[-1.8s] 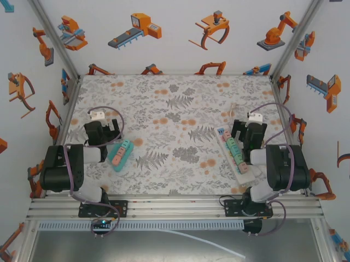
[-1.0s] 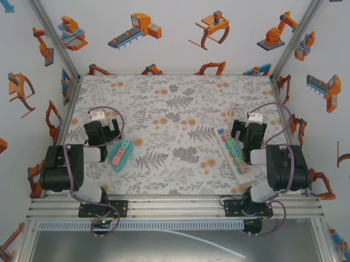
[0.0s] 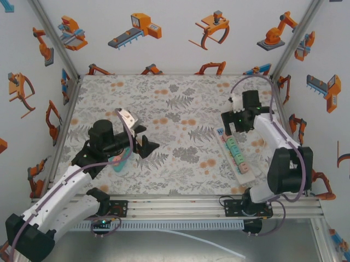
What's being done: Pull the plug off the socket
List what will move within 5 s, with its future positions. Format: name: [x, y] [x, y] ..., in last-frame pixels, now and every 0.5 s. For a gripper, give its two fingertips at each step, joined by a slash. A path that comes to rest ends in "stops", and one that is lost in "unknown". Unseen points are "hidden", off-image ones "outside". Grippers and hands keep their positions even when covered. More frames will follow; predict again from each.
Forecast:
white power strip: [234, 154] [234, 155] [213, 159] [192, 165] [185, 168] stops
pink plug: [243, 168] [244, 168] [230, 164] [213, 163] [206, 164] [206, 164] [206, 164] [206, 164] [205, 164] [205, 164] [206, 159]
green plug: [239, 159] [239, 159] [222, 160] [203, 163] [196, 165] stops
teal plug: [235, 151] [235, 151] [215, 156] [194, 162] [186, 165] stops
green plug: [231, 143] [230, 143] hidden hidden [177, 165] stops
pink plug: [226, 135] hidden hidden hidden [167, 166] stops
robot's left gripper: [147, 123]/[159, 138] [154, 129]/[164, 147] [144, 130]/[155, 150] [130, 139]/[142, 160] [130, 139]/[142, 159] [130, 134]/[147, 141] [136, 152]/[149, 150] [144, 157]/[154, 156] [151, 160]/[159, 159] stops
robot's right gripper: [225, 125]/[243, 120] [217, 142]/[232, 136] [200, 150]/[208, 141] [170, 174]/[170, 161] [165, 174]/[164, 155] [188, 156]/[191, 138] [198, 166]/[199, 152] [197, 164]/[197, 157] [197, 164]/[197, 158] [197, 163]/[197, 157] [198, 159]/[198, 153]

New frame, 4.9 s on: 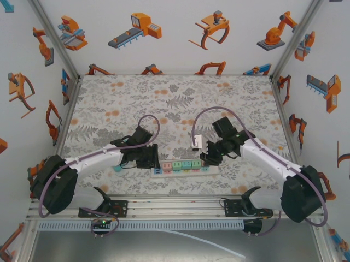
pink plug: [206, 162] [207, 146] [210, 145] [212, 149] [214, 150] [215, 151] hidden hidden hidden hidden hidden
robot's left gripper: [152, 159]/[160, 159] [145, 150]/[159, 150] [157, 144]/[169, 150] [157, 144]/[168, 150] [149, 143]/[164, 148] [144, 148]/[160, 150] [143, 155]/[159, 156] [144, 162]/[157, 163] [147, 163]/[158, 163] stops
robot's right gripper: [198, 162]/[198, 156] [200, 137]/[204, 133] [213, 137]/[217, 138] [212, 138]/[219, 141] [215, 136]/[224, 138] [198, 144]/[204, 134] [188, 167]/[188, 157] stops

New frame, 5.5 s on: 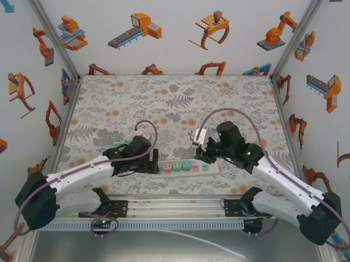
robot's left gripper: [145, 159]/[158, 161] [161, 152]/[172, 158] [161, 151]/[174, 159] [158, 149]/[172, 157] [154, 149]/[169, 156] [139, 149]/[157, 151] [139, 157]/[152, 155] [144, 162]/[155, 160] [149, 164]/[158, 162] [152, 162]/[161, 161] [152, 161]/[161, 160]
robot's right gripper: [190, 153]/[192, 146] [201, 136]/[206, 136] [199, 138]/[204, 139] [199, 139]/[205, 141] [204, 140]/[211, 141] [200, 132]/[206, 127] [183, 163]/[183, 151] [179, 168]/[178, 161] [178, 167]/[178, 161] [178, 166]/[178, 160] [179, 162]/[179, 156]

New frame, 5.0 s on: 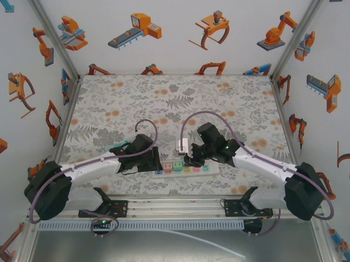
teal plug: [187, 160] [190, 148] [191, 143] [187, 147] [187, 150] [187, 152] hidden hidden hidden hidden hidden
robot's left gripper: [152, 161]/[161, 160] [146, 160]/[157, 159] [160, 150]/[169, 155] [158, 149]/[168, 156] [156, 149]/[167, 156] [155, 149]/[166, 156] [147, 148]/[159, 152] [134, 154]/[147, 154] [139, 160]/[151, 158] [144, 163]/[155, 162] [146, 163]/[156, 162]
robot's right gripper: [179, 162]/[179, 156] [185, 142]/[188, 136] [195, 128]/[200, 128] [188, 137]/[192, 138] [186, 140]/[191, 141] [189, 141]/[196, 143] [193, 135]/[200, 135] [179, 148]/[183, 139] [172, 170]/[171, 160] [168, 168]/[168, 161] [169, 168]/[169, 160]

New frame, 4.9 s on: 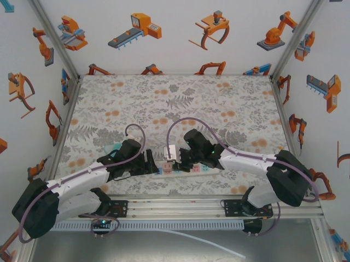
green plug: [178, 166] [178, 165] [178, 163] [178, 153] [177, 144] [173, 150] [172, 154] [175, 155] [176, 155] [176, 155] hidden
robot's left gripper: [146, 163]/[156, 162] [148, 163]/[157, 162] [148, 163]/[157, 162] [146, 164]/[157, 162] [144, 157]/[155, 158] [139, 155]/[152, 158] [139, 156]/[153, 159] [138, 156]/[152, 159] [132, 159]/[149, 160] [132, 163]/[149, 162] [137, 161]/[152, 160]
robot's right gripper: [169, 168]/[168, 159] [169, 167]/[169, 161] [169, 165]/[169, 159] [170, 149]/[172, 143] [180, 130]/[185, 130] [175, 139]/[179, 140] [173, 141]/[178, 143] [177, 143]/[184, 144] [179, 136]/[187, 137] [171, 154]/[175, 145] [162, 170]/[162, 160]

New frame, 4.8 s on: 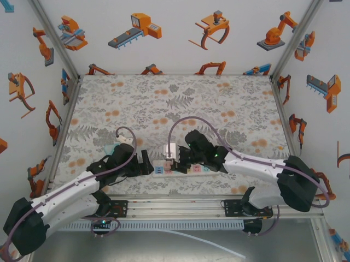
pink plug: [168, 166] [168, 166] [167, 165] [167, 162] [176, 157] [191, 150] [206, 143] [213, 141] stops
robot's left gripper: [136, 162]/[151, 160] [143, 161]/[155, 160] [148, 160]/[158, 159] [148, 160]/[158, 159] [145, 161]/[156, 160] [151, 151]/[161, 154] [152, 152]/[163, 155] [148, 150]/[160, 154] [130, 140]/[146, 140] [96, 136]/[114, 130] [103, 147]/[112, 138]
robot's right gripper: [165, 167]/[165, 156] [160, 169]/[160, 163] [160, 169]/[160, 163] [159, 165]/[159, 159] [165, 150]/[167, 144] [209, 125]/[213, 126] [217, 131]/[220, 134] [217, 129]/[225, 135] [212, 115]/[221, 116] [196, 118]/[206, 116] [194, 121]/[204, 118]

